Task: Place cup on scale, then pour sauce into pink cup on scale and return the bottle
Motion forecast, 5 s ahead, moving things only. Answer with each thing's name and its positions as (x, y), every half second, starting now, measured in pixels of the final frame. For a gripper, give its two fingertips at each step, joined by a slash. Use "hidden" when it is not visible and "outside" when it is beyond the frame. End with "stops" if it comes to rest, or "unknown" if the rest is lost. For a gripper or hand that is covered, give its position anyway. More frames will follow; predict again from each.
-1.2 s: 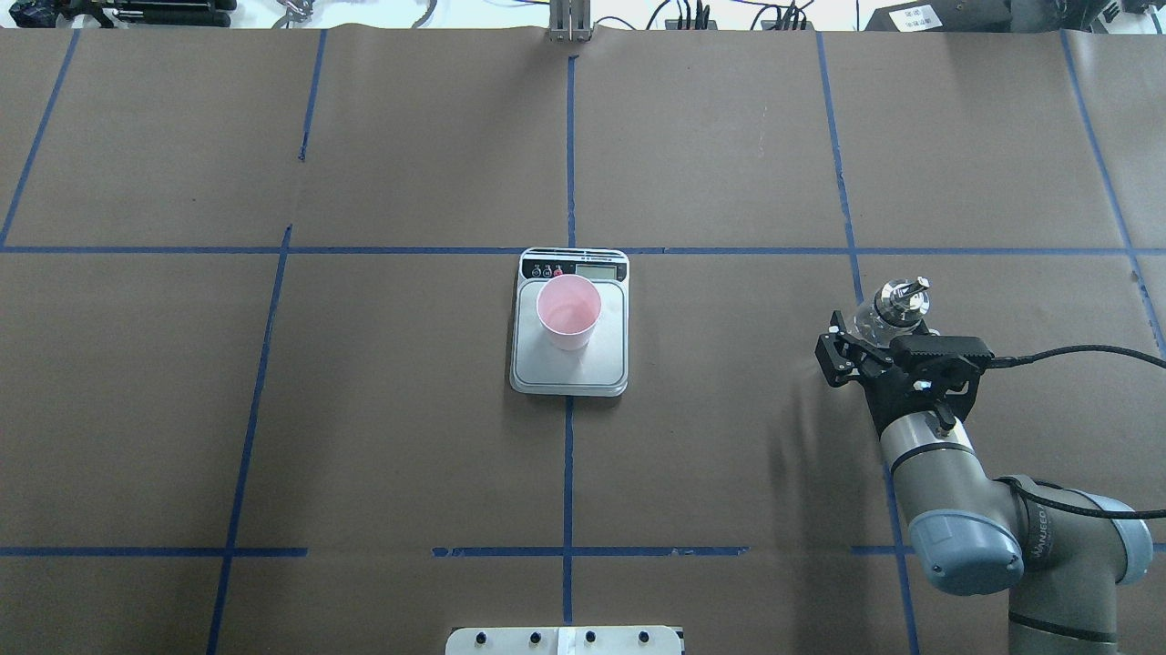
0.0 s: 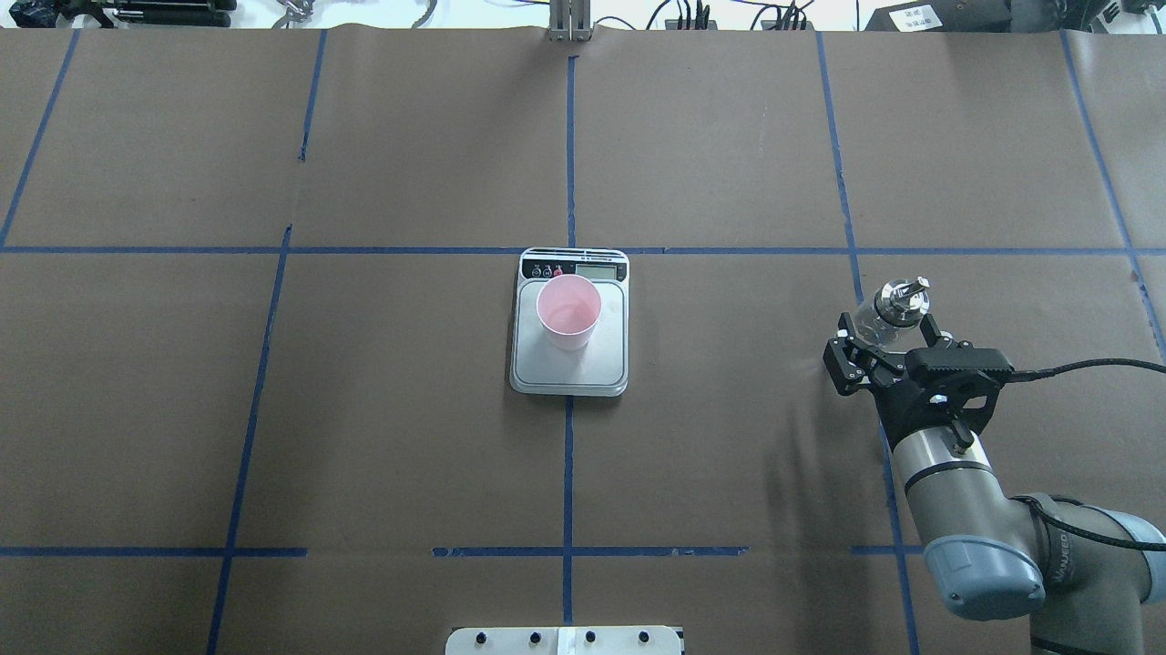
black two-finger gripper: (843, 317)/(925, 317) (853, 338)/(938, 335) (887, 360)/(970, 354) (924, 365)/(1003, 358) (951, 356)/(1030, 347) (1016, 302)/(1096, 287) (1129, 252)/(1162, 237) outside outside outside outside

